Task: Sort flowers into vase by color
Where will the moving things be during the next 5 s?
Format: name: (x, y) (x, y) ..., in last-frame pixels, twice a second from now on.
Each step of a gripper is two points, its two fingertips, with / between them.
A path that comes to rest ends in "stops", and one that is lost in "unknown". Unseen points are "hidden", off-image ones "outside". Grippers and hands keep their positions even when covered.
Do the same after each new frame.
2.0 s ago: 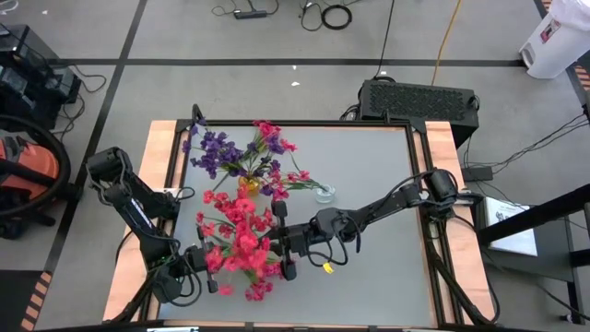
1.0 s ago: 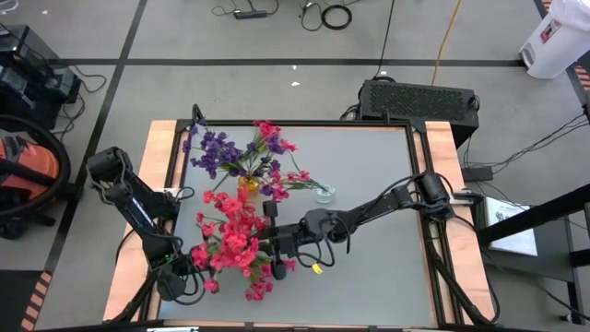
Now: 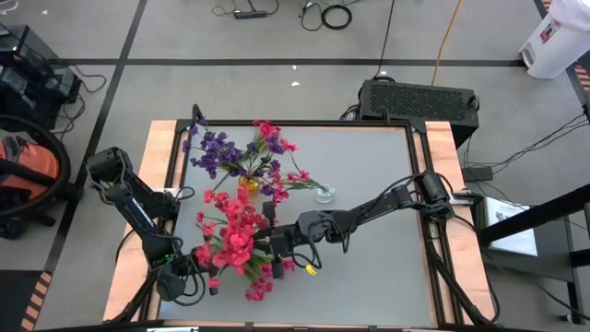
robot's left gripper: (241, 253)/(242, 259) (241, 254)/(242, 260) (239, 256)/(239, 261) (232, 272)/(232, 278) (231, 277)/(229, 282) (226, 253)/(224, 261) (227, 243)/(225, 253) (226, 239)/(224, 249) (226, 239)/(223, 249) (224, 239)/(221, 249) (224, 249)/(221, 256)
robot's right gripper: (239, 243)/(239, 243) (241, 246)/(241, 239) (248, 256)/(249, 242) (260, 268)/(262, 254) (268, 288)/(269, 274) (275, 282)/(278, 269) (277, 284)/(280, 271) (280, 292)/(283, 278) (282, 295)/(284, 282) stops

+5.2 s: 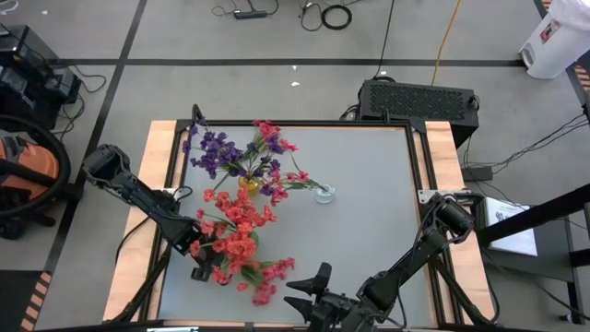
pink flower bunch: (258, 275) (258, 279) (251, 302) (243, 325) hidden hidden (254, 328) (259, 324) (289, 295) (303, 283) (307, 282)
robot's left gripper: (222, 254)/(220, 259) (218, 265)/(218, 265) (206, 279)/(205, 279) (209, 301)/(209, 301) (203, 330)/(202, 330) (219, 329)/(219, 329) (250, 297)/(250, 297) (253, 296)/(252, 296) (273, 267)/(273, 268) (285, 249)/(285, 250) (284, 252)/(283, 253)
robot's right gripper: (285, 296)/(287, 284) (285, 296)/(287, 284) (287, 289)/(290, 276) (286, 286)/(290, 274) (300, 293)/(305, 280) (300, 310)/(302, 295) (295, 308)/(299, 291) (296, 305)/(301, 287) (292, 289)/(297, 270) (285, 263)/(291, 244) (285, 256)/(289, 245)

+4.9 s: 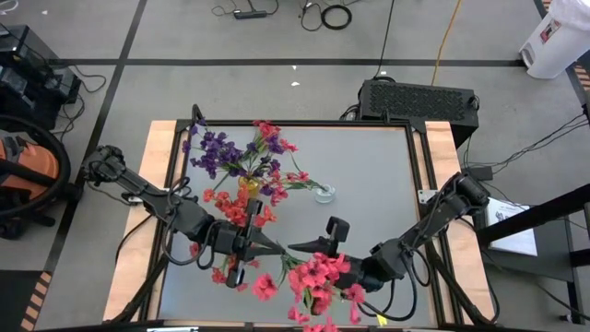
pink flower bunch: (308, 282) (304, 278) (311, 263) (371, 235) (407, 188) (378, 175) (352, 158) (342, 147) (338, 146) (326, 150) (313, 157)
robot's left gripper: (284, 252)/(284, 252) (285, 249)/(283, 257) (248, 242)/(246, 254) (212, 225)/(210, 237) (204, 208)/(203, 218) (202, 197)/(202, 207) (202, 199)/(202, 209) (205, 207)/(205, 217) (206, 215)/(206, 224) (205, 219)/(204, 228) (199, 210)/(200, 219)
robot's right gripper: (285, 258)/(289, 245) (290, 243)/(290, 243) (322, 229)/(322, 229) (365, 211)/(365, 211) (381, 191)/(381, 191) (354, 184)/(354, 184) (337, 174)/(337, 174) (332, 163)/(332, 163) (329, 165)/(329, 165) (324, 168)/(326, 164) (322, 181)/(327, 166)

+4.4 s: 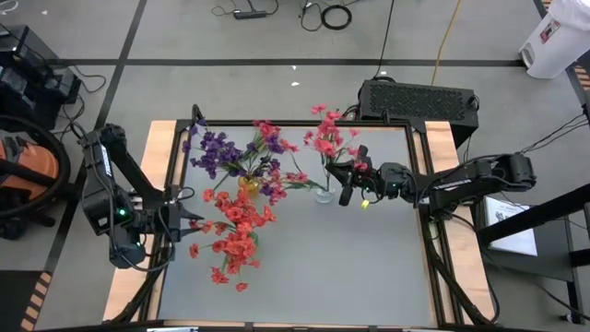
pink flower bunch: (330, 148) (317, 155) (303, 163) stops
robot's left gripper: (205, 219)/(204, 228) (202, 212)/(202, 221) (195, 212)/(195, 221) (199, 197)/(201, 206) (190, 160)/(193, 169) (167, 112)/(171, 120) (171, 121)/(176, 129) (197, 128)/(201, 140) (198, 77)/(206, 84) (225, 71)/(231, 77) (228, 75)/(234, 79)
robot's right gripper: (325, 166)/(326, 165) (322, 177)/(327, 164) (329, 189)/(334, 172) (339, 206)/(341, 188) (340, 214)/(341, 196) (343, 225)/(342, 207) (343, 227)/(343, 209) (341, 230)/(341, 211) (338, 237)/(338, 219) (342, 249)/(340, 231) (343, 253)/(342, 235)

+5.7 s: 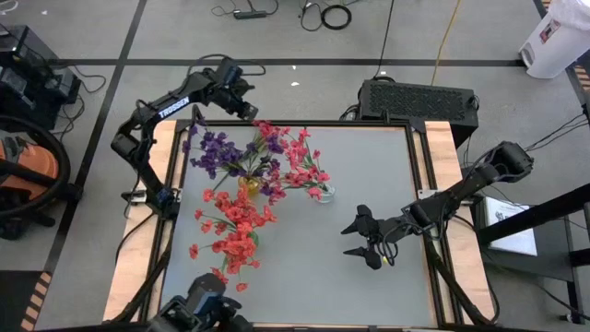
pink flower bunch: (267, 147) (267, 147) (268, 147) (268, 148) (268, 148) (269, 149) (265, 141) (253, 121) (242, 101) (234, 91) (230, 89)
robot's left gripper: (243, 110)/(248, 112) (246, 130)/(251, 133) (249, 135)/(253, 139) (248, 142)/(253, 146) (246, 147)/(250, 151) (247, 150)/(251, 154) (246, 154)/(247, 154) (243, 143)/(243, 144) (234, 118)/(234, 118) (221, 93)/(221, 93) (226, 87)/(226, 87)
robot's right gripper: (344, 253)/(342, 235) (344, 253)/(341, 235) (344, 253)/(341, 235) (346, 258)/(343, 239) (347, 260)/(344, 241) (347, 260)/(344, 241) (347, 260)/(344, 241) (347, 260)/(344, 241) (347, 259)/(344, 241) (346, 258)/(343, 239) (334, 242)/(332, 221)

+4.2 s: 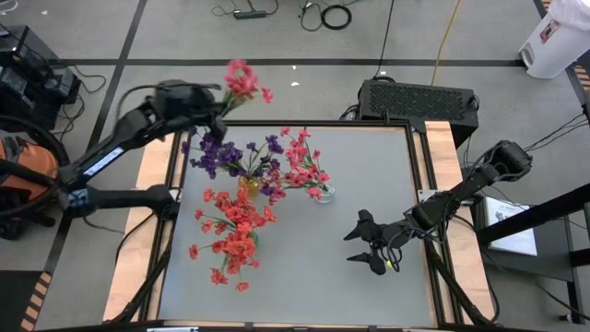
pink flower bunch: (237, 93) (232, 90) (228, 87) (233, 93) (253, 111) (274, 129) (286, 143) (285, 148) (289, 149) (325, 109) (355, 123)
robot's left gripper: (226, 107)/(226, 107) (223, 91)/(223, 91) (234, 90)/(234, 91) (246, 93)/(246, 94) (264, 110)/(264, 111) (296, 127)/(296, 127) (308, 144)/(308, 145) (308, 151)/(308, 152) (309, 154)/(309, 156) (304, 117)/(304, 130) (224, 105)/(227, 119)
robot's right gripper: (347, 259)/(344, 241) (340, 251)/(338, 231) (329, 227)/(331, 206) (322, 195)/(329, 171) (324, 160)/(335, 135) (314, 161)/(325, 136) (315, 163)/(325, 140) (318, 159)/(320, 152) (319, 157)/(319, 157) (343, 136)/(343, 136) (389, 135)/(389, 135)

